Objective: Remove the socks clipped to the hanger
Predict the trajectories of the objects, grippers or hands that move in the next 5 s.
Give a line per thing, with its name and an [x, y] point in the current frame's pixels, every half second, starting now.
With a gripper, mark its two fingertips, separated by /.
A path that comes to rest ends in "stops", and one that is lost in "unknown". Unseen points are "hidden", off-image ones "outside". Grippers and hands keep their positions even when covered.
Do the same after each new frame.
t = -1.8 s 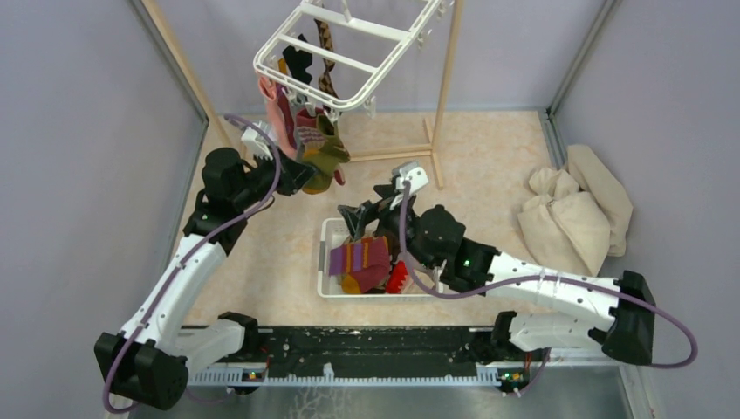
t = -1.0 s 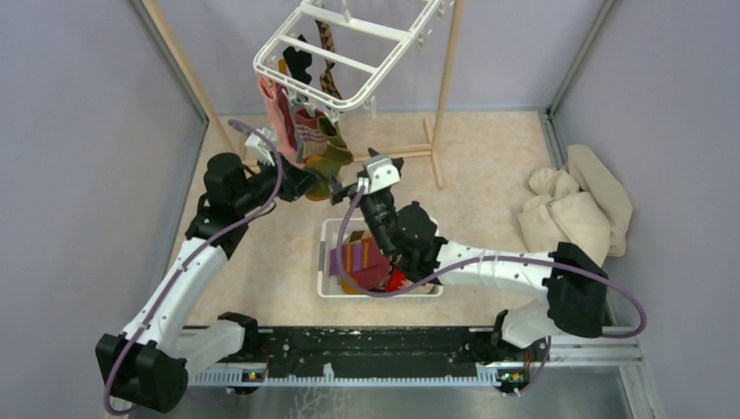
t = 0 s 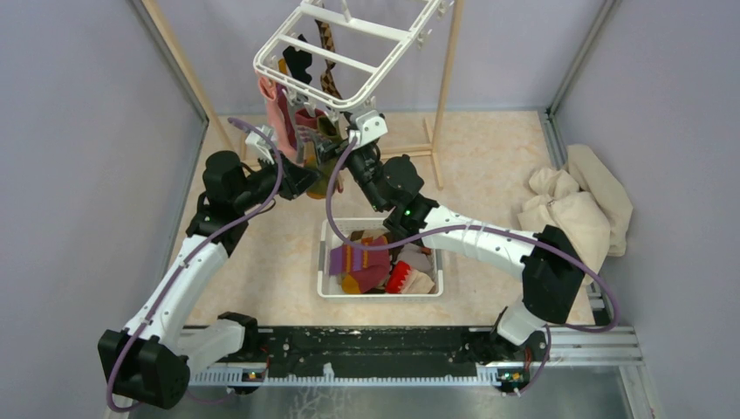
olive green sock: [323, 164] [323, 165] [323, 166] [324, 170] [322, 186] [325, 190] [364, 210] [390, 232] [408, 252] [409, 254] [406, 258]
robot's left gripper: [321, 173]/[321, 173] [321, 174]/[321, 174] [321, 174]/[322, 174] [322, 174]/[322, 174] [322, 174]/[322, 175] [324, 175]/[325, 176] [361, 195]/[362, 195] [415, 239]/[416, 240] [409, 259]/[411, 260] [394, 267]/[406, 271] [377, 256]/[395, 264]
robot's right gripper: [311, 128]/[343, 112] [320, 115]/[348, 104] [319, 111]/[344, 101] [324, 105]/[334, 101] [324, 103]/[329, 101] [331, 139]/[368, 125] [410, 162]/[449, 161] [444, 184]/[481, 186] [445, 200]/[482, 202] [429, 208]/[465, 208] [404, 223]/[426, 219]

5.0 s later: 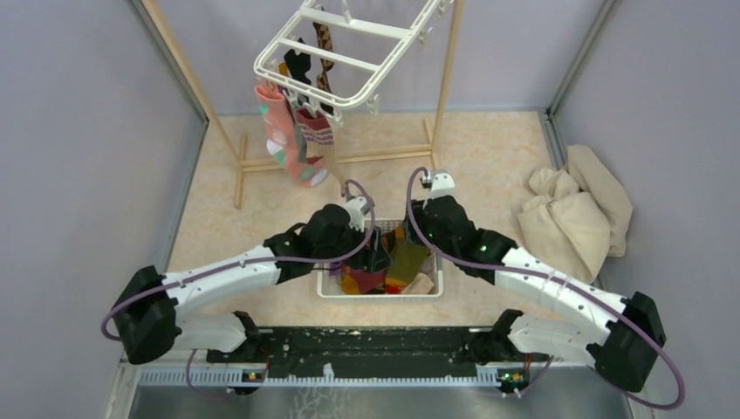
beige and maroon striped sock: [320, 144] [320, 144] [320, 144] [320, 144] [320, 144] [320, 146] [319, 146] [322, 148] [328, 152] [335, 157] [343, 164]
robot's left gripper: [374, 255]/[393, 262] [352, 242]/[372, 247] [348, 239]/[370, 244] [324, 228]/[353, 231] [292, 221]/[321, 215] [292, 225]/[320, 218] [292, 227]/[320, 219] [292, 228]/[320, 221] [293, 228]/[321, 221] [313, 222]/[337, 219] [328, 214]/[349, 215]
robot's right gripper: [404, 223]/[420, 219] [398, 239]/[401, 238] [395, 256]/[406, 254] [386, 231]/[412, 223] [366, 215]/[391, 201] [332, 183]/[353, 169] [321, 183]/[339, 171] [323, 172]/[337, 164] [335, 177]/[335, 177] [346, 182]/[346, 182] [348, 207]/[348, 207]

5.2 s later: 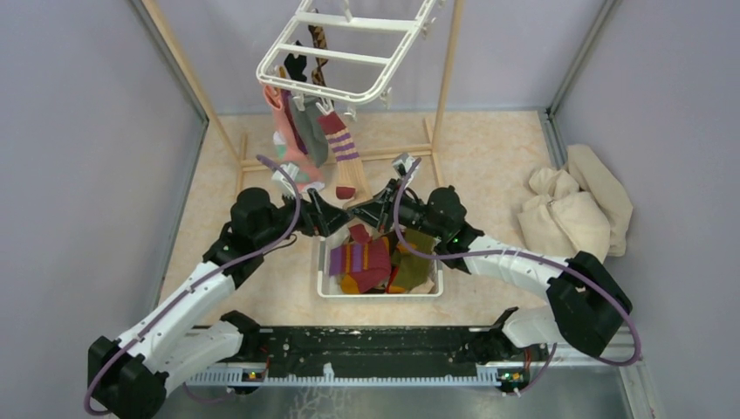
beige and maroon striped sock: [347, 168] [351, 168] [355, 168] [354, 167] [349, 165] [343, 164] [335, 156] [351, 147] [365, 142] [373, 142] [368, 145]
white clip hanger: [349, 41] [350, 38] [350, 37] [350, 36] [350, 36] [349, 38] [350, 41] [350, 42] [358, 37] [365, 32] [366, 32]
robot's left gripper: [332, 210]/[352, 213] [339, 188]/[359, 193] [348, 184]/[357, 186] [352, 181]/[353, 181] [346, 172]/[347, 172] [334, 168]/[335, 168] [328, 165]/[329, 165] [349, 163]/[350, 163] [395, 159]/[396, 160] [383, 155]/[388, 156] [362, 163]/[370, 166]
robot's right gripper: [347, 208]/[348, 208] [347, 216]/[347, 216] [348, 218]/[348, 218] [340, 203]/[340, 202] [340, 206]/[341, 205] [342, 210]/[351, 202] [357, 194]/[370, 184] [368, 184]/[384, 174] [388, 175]/[406, 167] [392, 171]/[413, 162] [380, 157]/[402, 148]

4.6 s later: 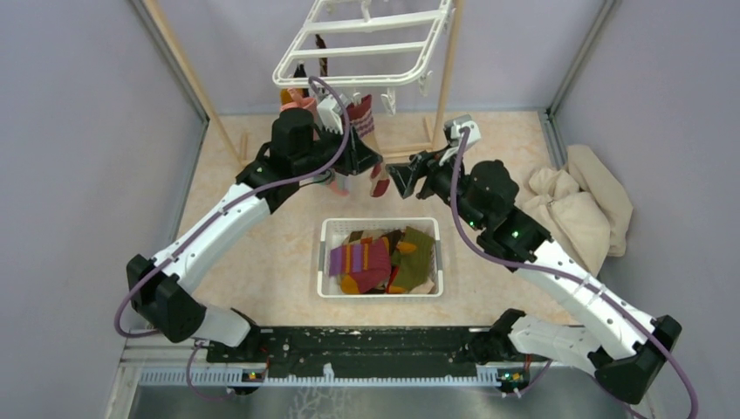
robot's left gripper: [376, 156]/[382, 158] [360, 162]/[364, 163] [335, 160]/[354, 165] [311, 161]/[335, 164] [310, 165]/[334, 168] [312, 166]/[335, 169] [318, 179]/[340, 183] [322, 181]/[342, 187] [337, 172]/[355, 179] [353, 178]/[353, 178] [352, 176]/[352, 176]
robot's right gripper: [389, 163]/[410, 155] [377, 157]/[398, 148] [367, 148]/[388, 139] [376, 185]/[395, 176] [364, 166]/[380, 157] [368, 166]/[368, 166] [367, 163]/[367, 163] [360, 164]/[360, 164] [358, 171]/[358, 171] stops

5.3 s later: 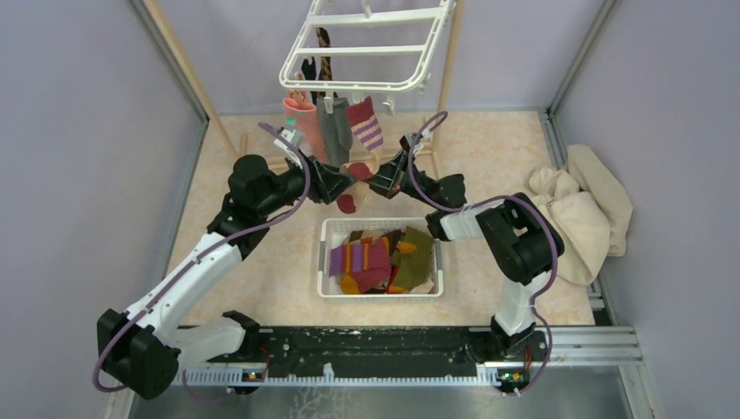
beige and maroon striped sock: [363, 153] [360, 153] [359, 153] [360, 150] [355, 149] [366, 149] [382, 141] [373, 141] [348, 144] [342, 147] [344, 154]
robot's left gripper: [342, 170]/[355, 178] [342, 176]/[358, 186] [354, 185]/[354, 185] [349, 174]/[349, 174] [348, 166]/[348, 166] [364, 172]/[364, 172] [397, 149]/[397, 149] [406, 146]/[406, 146] [326, 153]/[327, 153] [324, 157]/[324, 157] [318, 160]/[323, 160]
robot's right gripper: [355, 174]/[355, 174] [354, 175]/[354, 175] [353, 173]/[353, 174] [360, 177]/[364, 180] [393, 175]/[407, 175] [388, 156]/[402, 154] [437, 137]/[454, 136] [442, 139]/[462, 138] [385, 138]/[401, 134] [361, 133]/[373, 128] [445, 76]/[468, 76]

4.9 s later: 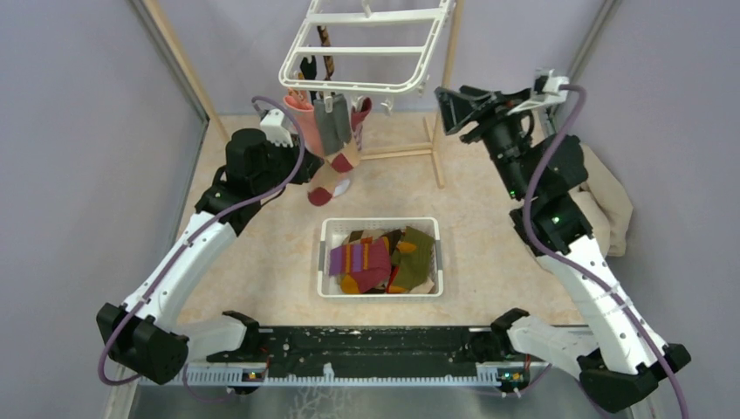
beige and maroon striped sock: [339, 156] [380, 139] [361, 150] [359, 144] [359, 141] [351, 137] [337, 142] [322, 149] [309, 143] [302, 139] [305, 139]
white clip hanger: [367, 34] [360, 34] [365, 32] [355, 33] [343, 34] [333, 36] [337, 37] [340, 40] [340, 41] [343, 37] [349, 33]
robot's left gripper: [318, 160]/[322, 160] [315, 158]/[321, 158] [312, 159]/[318, 160] [308, 158]/[314, 159] [306, 156]/[313, 157] [306, 155]/[313, 156] [306, 155]/[313, 156] [293, 154]/[322, 158] [281, 159]/[313, 163] [277, 161]/[310, 165] [274, 160]/[308, 164]
robot's right gripper: [437, 87]/[460, 85] [426, 59]/[445, 66] [418, 43]/[431, 49] [411, 44]/[413, 45] [400, 48]/[402, 49] [389, 51]/[393, 58] [399, 111]/[409, 115] [346, 158]/[361, 148] [320, 168]/[336, 156] [297, 160]/[316, 149] [296, 153]/[316, 144]

